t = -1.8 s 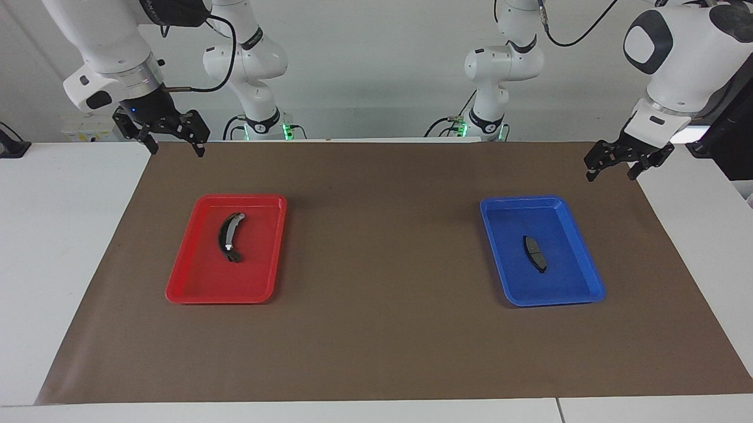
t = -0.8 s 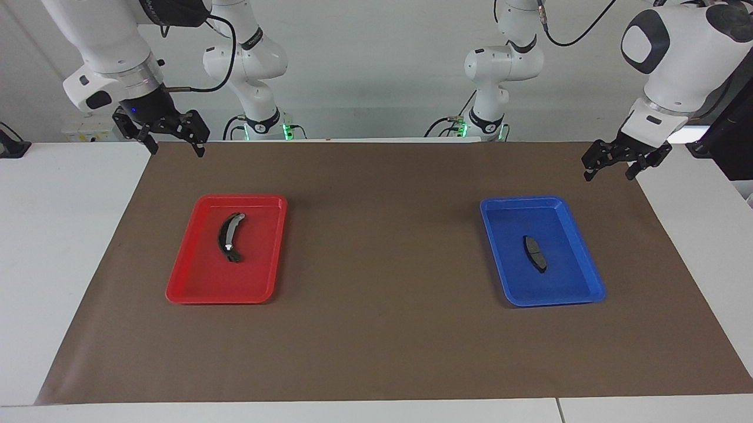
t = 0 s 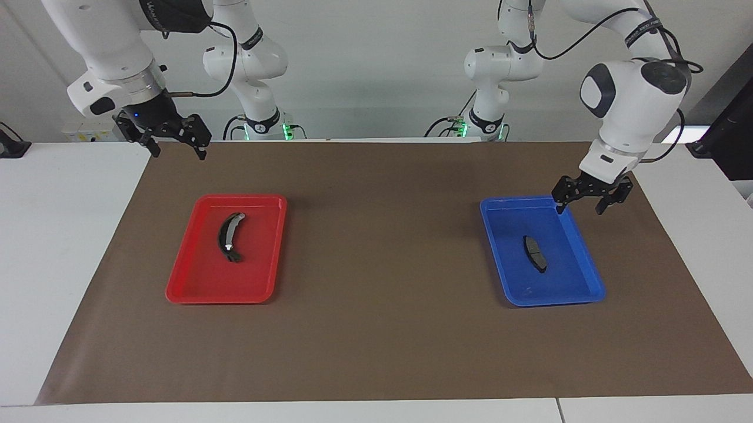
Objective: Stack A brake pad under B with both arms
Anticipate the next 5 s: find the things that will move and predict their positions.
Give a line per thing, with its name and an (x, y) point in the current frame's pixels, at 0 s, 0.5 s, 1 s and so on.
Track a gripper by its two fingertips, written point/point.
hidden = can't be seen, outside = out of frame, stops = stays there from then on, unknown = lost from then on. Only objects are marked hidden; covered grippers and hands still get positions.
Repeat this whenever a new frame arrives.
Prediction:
small dark brake pad: (535, 253) (535, 253) (535, 253) (535, 251) (528, 238) (453, 232) (407, 236) stops
curved black and grey brake pad: (231, 237) (231, 237) (231, 237) (231, 237) (231, 237) (231, 237) (232, 236) (231, 236) (255, 233) (305, 229) (359, 232)
robot's left gripper: (563, 211)/(600, 210) (539, 243)/(572, 241) (528, 250)/(557, 248) (531, 251)/(542, 250) (523, 234)/(536, 233) (445, 228)/(458, 227) (401, 233)/(413, 232) (392, 233)/(407, 233) (395, 232)/(426, 230) (467, 229)/(501, 227) (552, 215)/(589, 215)
robot's right gripper: (158, 153)/(201, 156) (183, 188)/(221, 187) (206, 227)/(240, 224) (211, 237)/(244, 233) (213, 241)/(244, 237) (215, 240)/(242, 236) (222, 241)/(236, 239) (220, 241)/(235, 239) (236, 237)/(252, 236) (297, 230)/(312, 229) (352, 233)/(368, 232)

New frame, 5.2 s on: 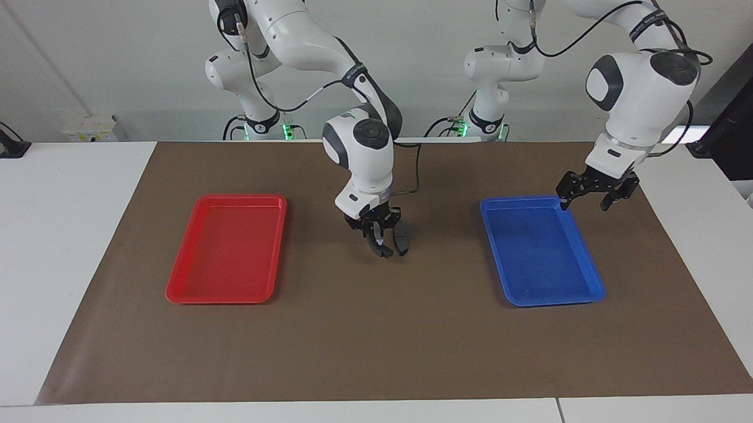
curved black and grey brake pad: (378, 234) (397, 234) stops
robot's left gripper: (568, 207)/(606, 206) (598, 186)/(637, 185) (604, 178)/(643, 177) stops
robot's right gripper: (365, 236)/(380, 235) (383, 236)/(397, 235) (387, 237)/(401, 236) (387, 238)/(401, 237) (389, 238)/(403, 236) (380, 237)/(410, 235) (339, 230)/(374, 231) (252, 215)/(290, 221) (183, 187)/(222, 192) (154, 165)/(195, 169) (153, 156)/(195, 160)

